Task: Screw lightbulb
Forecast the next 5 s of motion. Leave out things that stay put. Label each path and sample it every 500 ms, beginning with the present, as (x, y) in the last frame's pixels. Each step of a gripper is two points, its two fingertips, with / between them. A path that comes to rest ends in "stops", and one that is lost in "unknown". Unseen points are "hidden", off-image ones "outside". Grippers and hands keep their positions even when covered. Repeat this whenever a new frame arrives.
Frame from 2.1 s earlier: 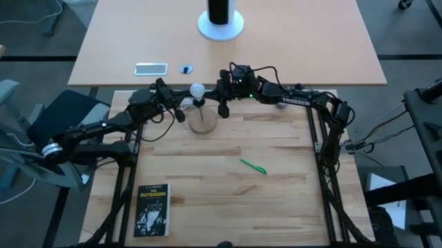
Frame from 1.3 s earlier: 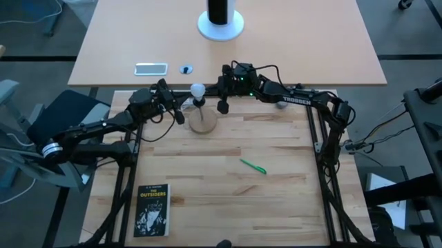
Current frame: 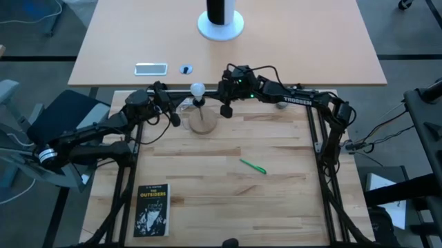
robot's right gripper: (210, 97)/(210, 97) (217, 110)/(217, 110) (212, 95)/(212, 95) (207, 86)/(207, 86) (204, 88)/(204, 88) (204, 90)/(204, 90) (207, 87)/(207, 87) (205, 88)/(205, 88) (205, 91)/(205, 91) stops

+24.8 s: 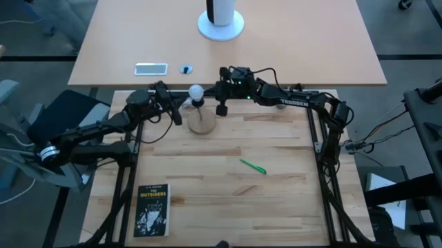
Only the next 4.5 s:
robot's left gripper: (189, 95)/(189, 95) (187, 94)/(187, 94) (188, 94)/(188, 94) (188, 97)/(188, 97) (188, 94)/(188, 94) (189, 99)/(189, 99) (189, 96)/(189, 96) (182, 89)/(182, 89) (187, 85)/(187, 85) (191, 87)/(191, 87)
robot's right gripper: (203, 93)/(203, 93) (205, 95)/(205, 95) (202, 98)/(202, 98) (205, 93)/(205, 93) (202, 98)/(202, 98) (204, 93)/(204, 93) (201, 96)/(201, 96) (202, 103)/(202, 103) (199, 98)/(199, 98) (200, 98)/(200, 98)

